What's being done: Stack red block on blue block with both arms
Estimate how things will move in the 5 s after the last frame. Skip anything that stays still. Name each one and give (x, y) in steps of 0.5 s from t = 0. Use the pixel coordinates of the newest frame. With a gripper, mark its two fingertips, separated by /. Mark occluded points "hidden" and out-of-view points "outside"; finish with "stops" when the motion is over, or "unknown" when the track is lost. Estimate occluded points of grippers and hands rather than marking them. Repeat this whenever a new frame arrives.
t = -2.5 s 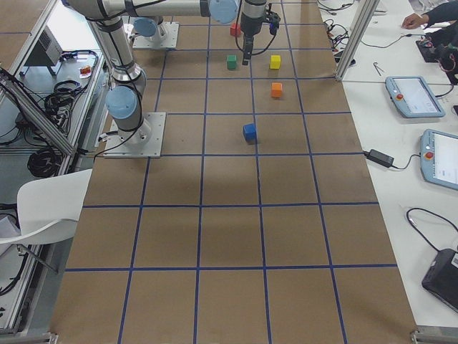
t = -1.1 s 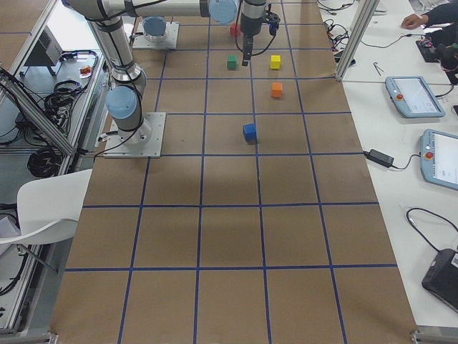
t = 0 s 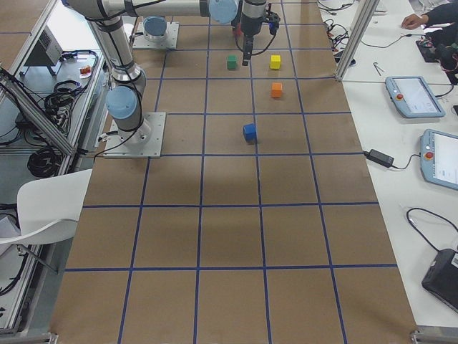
red block: (238, 31) (242, 40) (245, 49) (249, 59) (253, 69) (255, 76) stops
robot's left gripper: (238, 26)/(234, 30) (245, 30)/(242, 35) (248, 43)/(247, 48) (247, 58)/(247, 64) (249, 66)/(249, 72) (252, 61)/(252, 71) (256, 41)/(255, 51) (252, 16)/(249, 26) outside/(244, 7) outside/(242, 1) outside/(242, 1)
robot's right gripper: (245, 51)/(245, 65) (245, 51)/(245, 65) (245, 52)/(245, 66) (245, 53)/(244, 67) (245, 53)/(244, 67) (245, 53)/(244, 68) (244, 55)/(244, 69) (252, 57)/(251, 71) (266, 55)/(261, 69) (269, 53)/(260, 65) (268, 58)/(257, 67)

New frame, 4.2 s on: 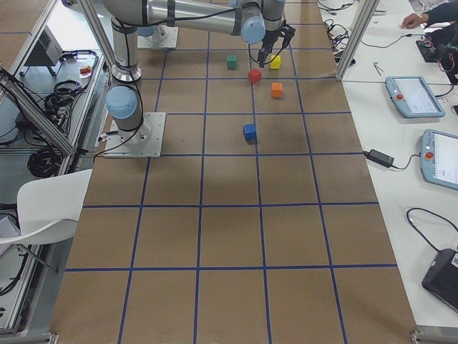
red block: (255, 76) (255, 76) (255, 76) (255, 76) (255, 76) (255, 76) (256, 74) (258, 73) (257, 76) (255, 87) (253, 99)
robot's right gripper: (269, 54)/(262, 67) (269, 55)/(259, 66) (266, 60)/(255, 69) (263, 66)/(253, 74) (262, 70)/(252, 78) (261, 71)/(251, 79) (258, 70)/(251, 77) (259, 70)/(253, 75) (260, 67)/(255, 73) (259, 74)/(256, 81) (254, 93)/(253, 101)

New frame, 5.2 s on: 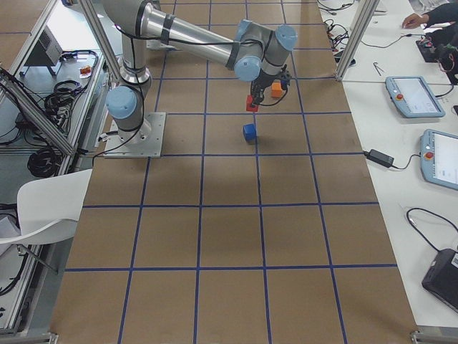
red block: (252, 103) (252, 113) (253, 122) stops
robot's right gripper: (252, 99)/(251, 108) (250, 114)/(252, 123) (250, 119)/(252, 128) (252, 119)/(254, 128) (252, 119)/(254, 128) (251, 119)/(253, 128) (250, 119)/(252, 129) (249, 120)/(251, 129) (250, 115)/(254, 130) (256, 104)/(260, 120) (256, 74)/(259, 89)

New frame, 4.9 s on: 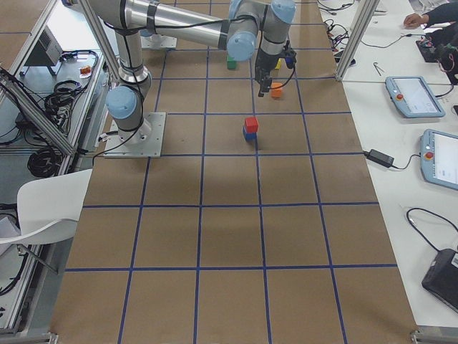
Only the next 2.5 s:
robot's right gripper: (257, 80)/(260, 95) (252, 62)/(255, 76) (248, 56)/(251, 70) stops

